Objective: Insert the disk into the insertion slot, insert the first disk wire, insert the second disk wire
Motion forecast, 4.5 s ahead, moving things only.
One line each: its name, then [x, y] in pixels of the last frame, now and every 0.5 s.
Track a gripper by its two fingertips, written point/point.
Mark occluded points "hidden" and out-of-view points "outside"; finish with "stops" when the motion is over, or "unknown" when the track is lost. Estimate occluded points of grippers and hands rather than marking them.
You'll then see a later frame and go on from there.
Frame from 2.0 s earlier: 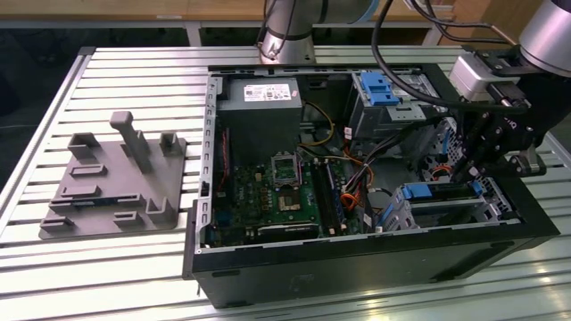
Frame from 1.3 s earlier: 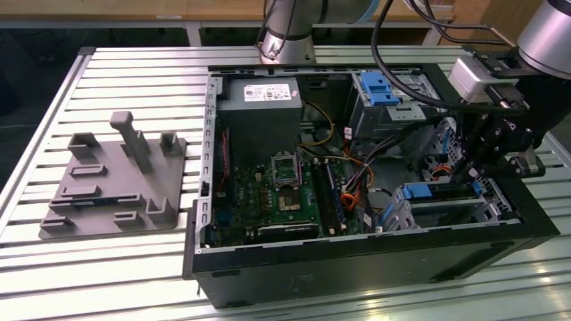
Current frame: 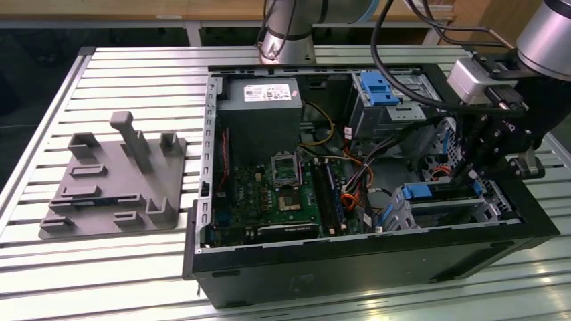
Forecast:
gripper: [458, 180]/[460, 184] [457, 181]/[460, 185] [457, 182]/[459, 185] [456, 182]/[459, 186] [455, 184]/[458, 187] [455, 184]/[457, 188] [456, 175]/[464, 187] [464, 165]/[472, 177] [470, 156]/[479, 168] [470, 156]/[479, 168]

